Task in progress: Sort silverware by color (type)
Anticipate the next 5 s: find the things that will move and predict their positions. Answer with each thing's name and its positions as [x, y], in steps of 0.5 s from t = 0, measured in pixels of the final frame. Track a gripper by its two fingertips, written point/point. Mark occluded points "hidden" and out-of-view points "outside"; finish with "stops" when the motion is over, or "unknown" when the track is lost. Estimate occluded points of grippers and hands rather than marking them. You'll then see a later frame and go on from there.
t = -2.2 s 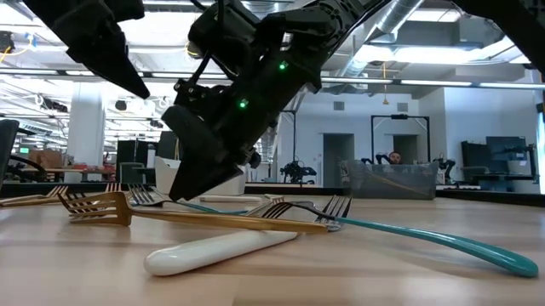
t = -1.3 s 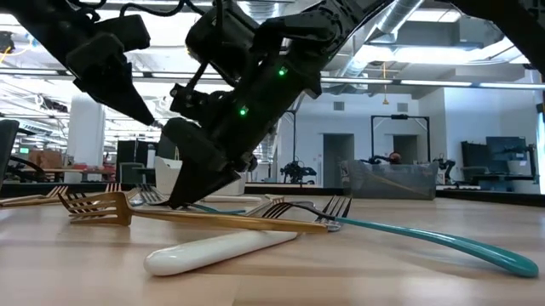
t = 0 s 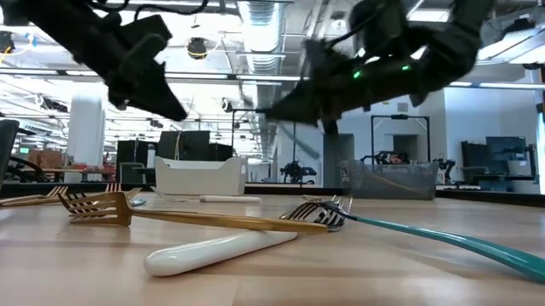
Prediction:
teal-handled fork: [283, 129] [291, 85] [299, 40] [306, 4] hidden hidden hidden hidden hidden hidden hidden
robot's left gripper: [182, 118]/[185, 117] [251, 72]/[251, 66] outside outside outside outside [99, 9]/[99, 9] outside outside [21, 76]/[13, 67] [123, 57]/[122, 55]
robot's right gripper: [265, 120]/[266, 120] [253, 53]/[253, 55] outside outside outside outside/[270, 4] [266, 106]/[267, 118] [266, 106]/[267, 118] [266, 107]/[268, 119] [286, 154]/[291, 162] [316, 182]/[326, 187]

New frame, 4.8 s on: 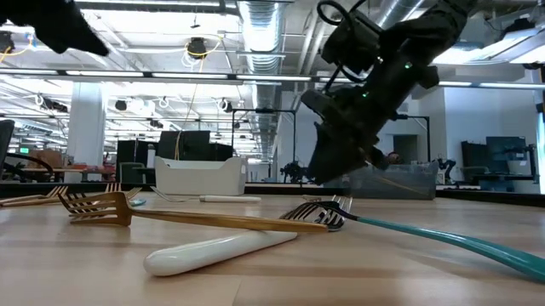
teal-handled fork: [422, 235] [422, 235] [422, 235] [422, 235] [423, 235] [446, 237] [460, 239] stops
gold fork: [305, 207] [305, 207] [305, 207] [305, 207] [306, 207] [332, 206] [354, 176] [365, 127] [381, 139] [390, 162] [385, 174]
white-handled fork: [250, 241] [250, 241] [250, 241] [250, 241] [250, 241] [274, 236] [290, 233] stops
robot's left gripper: [109, 52]/[105, 48] [128, 57]/[130, 55] [143, 62]/[145, 60] [174, 90]/[177, 90] [178, 101]/[180, 101] [179, 100]/[181, 100] [178, 101]/[181, 101] [178, 107]/[181, 108] [175, 112]/[178, 113] [178, 114]/[181, 114] [185, 111]/[188, 111]
robot's right gripper: [306, 177]/[315, 183] [303, 171]/[313, 178] [305, 139]/[316, 141] [317, 159]/[336, 165] [300, 198]/[326, 205] [325, 211]/[338, 211] [333, 199]/[335, 199] [342, 124]/[343, 123] [361, 134]/[362, 133] [369, 151]/[371, 148] [340, 139]/[344, 138]

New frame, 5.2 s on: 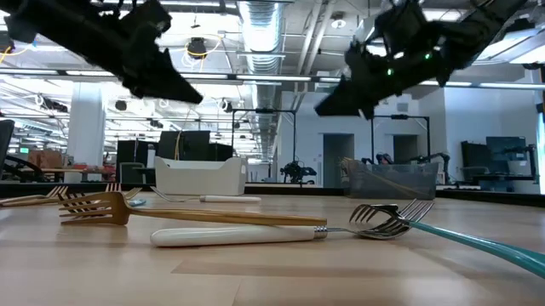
teal-handled fork: [460, 239] [460, 239] [460, 239] [459, 239] [454, 245] [446, 249] [429, 226] [388, 189] [326, 89] [301, 73] [276, 57]
robot's left gripper: [199, 101]/[201, 100] [211, 59]/[207, 52] [223, 74]/[222, 69] [228, 58]/[228, 55] [226, 65]/[225, 64] [226, 68]/[225, 67] [225, 71]/[224, 70] [222, 81]/[221, 80] [237, 65]/[235, 61] [269, 65]/[269, 56] [276, 43]/[275, 36]
robot's right gripper: [317, 114]/[321, 118] [327, 106]/[325, 116] [374, 151]/[380, 173] [402, 149]/[421, 175] [362, 203]/[386, 229] [342, 206]/[361, 233] [345, 223]/[346, 225] [302, 166]/[303, 167] [302, 47]/[302, 47] [282, 20]/[282, 21] [265, 4]/[266, 6]

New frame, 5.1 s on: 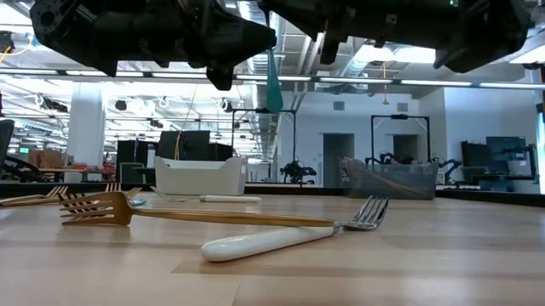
teal-handled fork: [271, 54] [192, 63] [112, 73] hidden [2, 51] hidden hidden hidden hidden hidden hidden
robot's left gripper: [276, 40]/[275, 36] [259, 62]/[259, 61] [131, 70]/[131, 70] outside outside outside outside [72, 77]/[52, 64] [140, 125]/[124, 124] [140, 173]/[119, 177] [120, 202]/[95, 207]
robot's right gripper: outside [267, 3]/[271, 16] [277, 23]/[284, 34] [275, 40]/[283, 49] [274, 45]/[282, 56] [274, 44]/[282, 55] [277, 95]/[286, 102] [248, 119]/[257, 124] [308, 95]/[311, 98] [330, 96]/[330, 99] [331, 99]/[332, 102]

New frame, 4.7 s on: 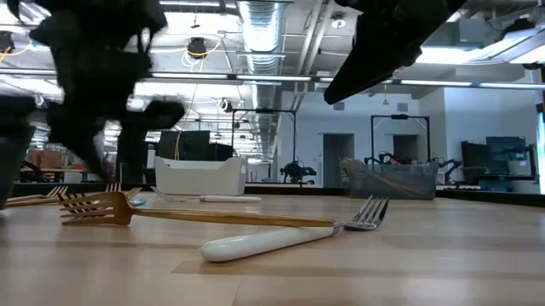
teal-handled fork: [103, 203] [103, 203] [103, 203] [103, 203] [109, 203] [166, 175] [198, 126] [220, 73] [242, 21] [248, 21] [250, 34]
robot's left gripper: [135, 187]/[112, 192] [115, 201]/[90, 207] [49, 190]/[9, 196] [122, 172]/[94, 180] [123, 214]/[98, 219] [154, 200]/[154, 200] [244, 49]/[244, 49] outside outside [246, 4]/[245, 2] [185, 100]/[180, 93]
robot's right gripper: [328, 98]/[329, 101] [331, 100]/[332, 103] [329, 101]/[330, 104] [329, 101]/[330, 104] [334, 105]/[335, 108] [332, 101]/[336, 102] [373, 49]/[379, 54] [282, 1]/[288, 21] outside/[241, 17] [237, 25]/[238, 27] [238, 26]/[239, 29]

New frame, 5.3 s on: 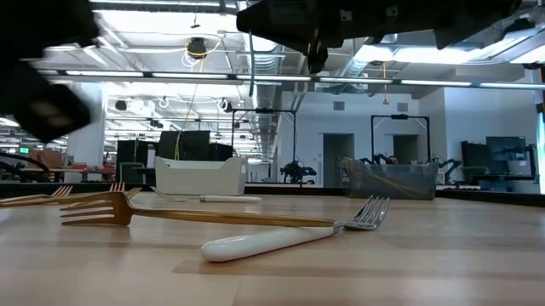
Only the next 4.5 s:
teal-handled fork: [251, 42] [248, 36] [246, 32] [248, 40] [249, 43] [248, 43] [248, 43] [248, 47] [248, 55] [248, 59]
robot's left gripper: outside outside outside [71, 57]/[60, 47] outside outside outside [173, 20]/[171, 17] [232, 21]/[228, 4] [240, 29]/[239, 14]
robot's right gripper: [239, 24]/[240, 27] [238, 20]/[239, 23] [237, 15]/[238, 19] [238, 29]/[239, 32] [238, 30]/[239, 33] [238, 30]/[239, 33] [238, 28]/[239, 31] [236, 32]/[237, 35] [237, 43]/[238, 46] [236, 46]/[237, 49]

